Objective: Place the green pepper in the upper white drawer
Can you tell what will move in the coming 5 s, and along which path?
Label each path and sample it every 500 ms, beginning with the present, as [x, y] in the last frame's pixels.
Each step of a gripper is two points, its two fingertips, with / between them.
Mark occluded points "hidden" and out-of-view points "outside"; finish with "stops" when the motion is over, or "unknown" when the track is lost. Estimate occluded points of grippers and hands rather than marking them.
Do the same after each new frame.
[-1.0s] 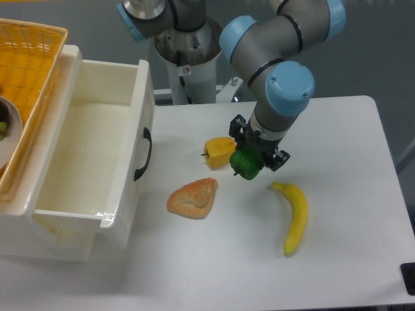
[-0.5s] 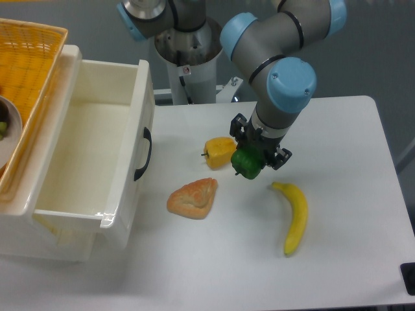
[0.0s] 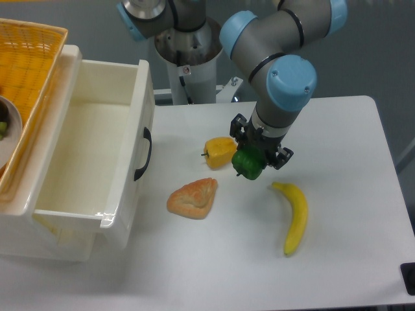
green bell pepper: [248, 163] [246, 163] [233, 152] [217, 142] [193, 131] [161, 118] [135, 112] [119, 111] [113, 111] stops
gripper: [260, 164]/[242, 151] [257, 162]/[239, 151] [245, 153]/[225, 143] [228, 144]/[207, 134] [204, 131]/[181, 122] [169, 118]/[144, 108] [147, 111]/[121, 100] [131, 113]/[106, 101] [127, 114]/[102, 101] [124, 114]/[93, 98] [126, 113]/[85, 92]

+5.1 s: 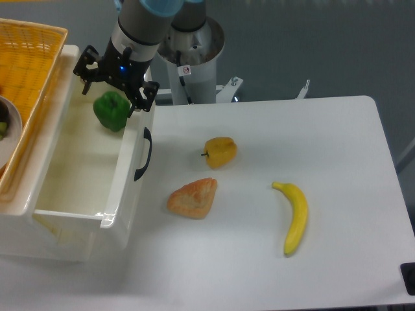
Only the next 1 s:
gripper: [126, 113]/[85, 92] [143, 116]/[103, 96] [180, 117]/[142, 97]

